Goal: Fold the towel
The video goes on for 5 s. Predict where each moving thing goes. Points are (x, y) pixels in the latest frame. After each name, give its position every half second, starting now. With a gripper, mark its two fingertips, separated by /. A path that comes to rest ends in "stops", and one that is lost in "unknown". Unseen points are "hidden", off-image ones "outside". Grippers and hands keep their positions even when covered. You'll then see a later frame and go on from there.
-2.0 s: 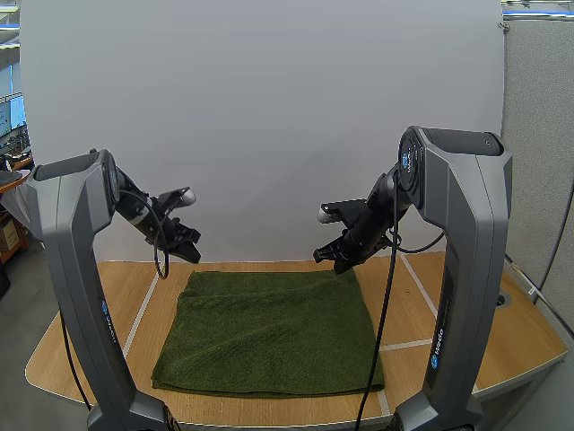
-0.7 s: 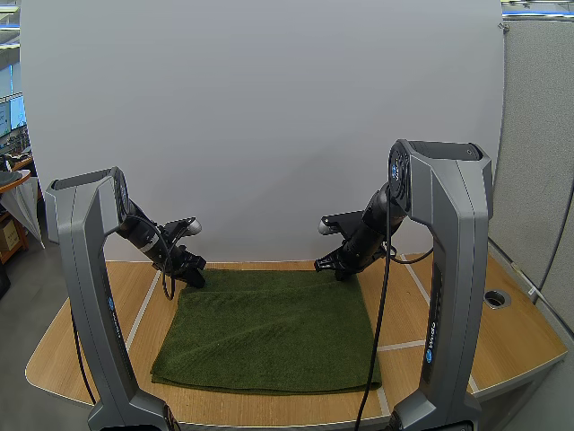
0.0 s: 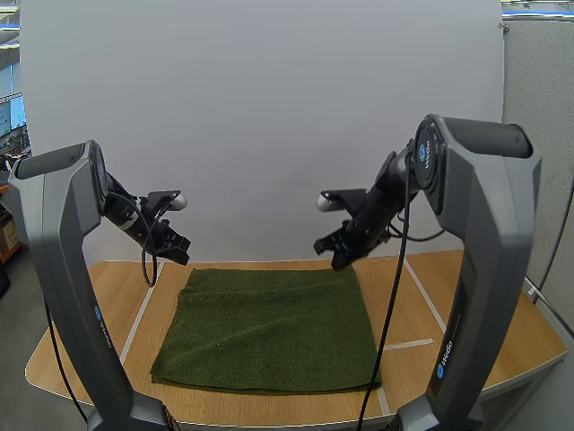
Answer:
robot's left gripper: (191, 262)/(191, 262) (196, 259)/(196, 259) (200, 277)/(200, 277) (201, 282)/(201, 282) (201, 282)/(201, 282) (201, 282)/(201, 282) (201, 282)/(201, 282) (201, 282)/(201, 282) (200, 245)/(200, 245) (202, 247)/(202, 247) (201, 306)/(201, 306)
robot's right gripper: (337, 257)/(337, 257) (340, 327)/(340, 327) (347, 358)/(347, 358) (350, 357)/(350, 357) (357, 367)/(357, 367) (364, 386)/(364, 386) (372, 398)/(372, 398) (373, 394)/(373, 394) (350, 299)/(350, 299) (341, 268)/(341, 268) (337, 276)/(337, 276)

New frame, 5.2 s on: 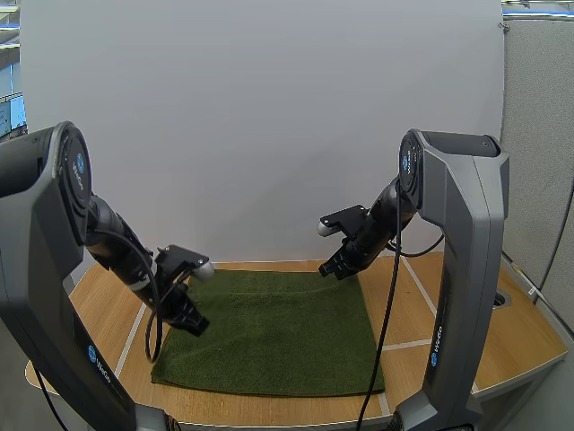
robot's left gripper: (199, 328)/(199, 328) (192, 357)/(192, 357) (192, 358)/(192, 358) (183, 360)/(183, 360) (184, 357)/(184, 357) (192, 308)/(192, 308) (177, 266)/(177, 266) (207, 268)/(207, 268) (225, 278)/(225, 278) (229, 283)/(229, 283) (229, 283)/(229, 283)
robot's right gripper: (339, 277)/(339, 277) (343, 274)/(343, 274) (345, 277)/(345, 277) (347, 276)/(347, 276) (346, 249)/(346, 249) (345, 256)/(345, 256) (315, 296)/(315, 296) (271, 340)/(271, 340) (275, 353)/(275, 353) (274, 370)/(274, 370) (276, 376)/(276, 376)

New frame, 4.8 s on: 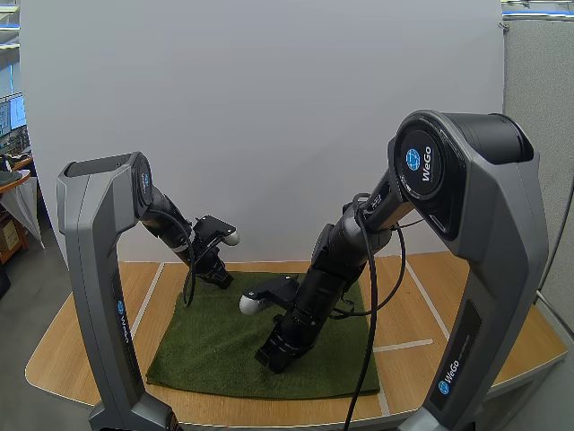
green towel: (267, 335) (268, 339) (268, 343) (268, 348) (268, 348) (266, 344) (263, 339) stops
robot's left gripper: (229, 284)/(229, 284) (227, 279)/(227, 279) (229, 282)/(229, 282) (227, 257)/(227, 257) (211, 271)/(211, 271) (212, 268)/(212, 268) (212, 269)/(212, 269) (196, 268)/(196, 268) (187, 287)/(187, 287) (187, 312)/(187, 312) (187, 326)/(187, 326)
robot's right gripper: (274, 371)/(274, 371) (279, 396)/(279, 396) (278, 400)/(278, 400) (270, 330)/(270, 330) (272, 302)/(272, 302) (272, 300)/(272, 300) (274, 291)/(274, 291) (281, 278)/(281, 278) (346, 297)/(346, 297) (351, 313)/(351, 313) (354, 315)/(354, 315)

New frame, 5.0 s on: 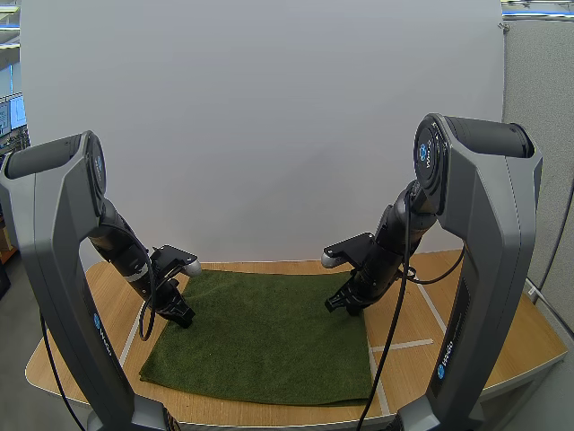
robot's left gripper: (187, 326)/(187, 326) (188, 327)/(188, 327) (187, 331)/(187, 331) (185, 306)/(185, 306) (179, 263)/(179, 263) stops
robot's right gripper: (354, 315)/(354, 315) (357, 307)/(357, 307) (356, 293)/(356, 293) (355, 279)/(355, 279) (336, 259)/(363, 252) (353, 267)/(378, 263) (349, 264)/(372, 260) (343, 275)/(366, 272) (338, 276)/(360, 275) (330, 277)/(349, 277) (334, 278)/(345, 277)

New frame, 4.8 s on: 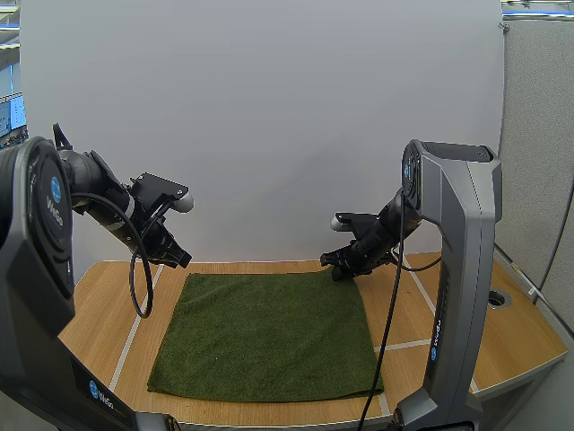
green towel: (268, 337) (268, 337) (267, 337) (262, 337) (256, 338) (249, 338) (241, 333) (230, 326) (222, 324) (216, 324) (213, 324)
robot's left gripper: (178, 260)/(178, 260) (178, 260)/(178, 260) (178, 260)/(178, 260) (174, 239)/(174, 239) (167, 210)/(167, 210) (148, 172)/(148, 172) (159, 195)/(159, 195) (164, 206)/(164, 206) stops
robot's right gripper: (333, 278)/(346, 278) (338, 272)/(339, 272) (330, 277)/(331, 277) (308, 259)/(308, 259) (274, 263)/(274, 263) (238, 265)/(238, 265) (218, 263)/(218, 262) (196, 244)/(196, 244) (180, 238)/(181, 237) (158, 253)/(158, 253) (158, 262)/(159, 261)

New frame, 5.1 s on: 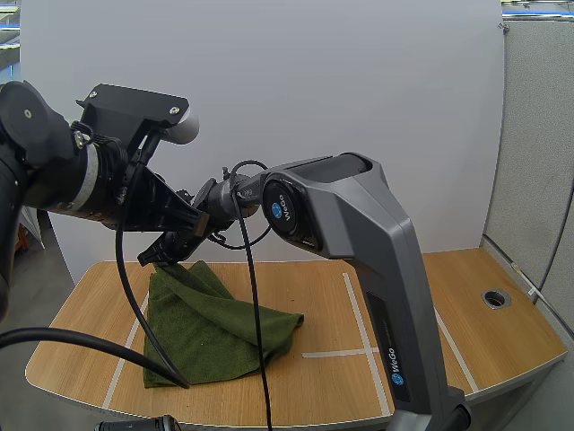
robot's left gripper: (166, 208)/(166, 208) (166, 208)/(166, 208) (167, 208)/(167, 208) (163, 215)/(163, 215) (164, 274)/(164, 274) (161, 272)/(161, 272) (184, 280)/(184, 280) (233, 284)/(233, 284) (269, 283)/(269, 283) (297, 306)/(300, 312) (291, 301)/(305, 322)
robot's right gripper: (158, 261)/(158, 261) (154, 261)/(165, 256) (147, 247)/(174, 234) (211, 240)/(239, 230) (254, 243)/(255, 242) (275, 286)/(275, 286) (286, 322)/(286, 322) (316, 303)/(316, 303) (362, 277)/(362, 277) (374, 275)/(374, 275) (374, 274)/(374, 274)

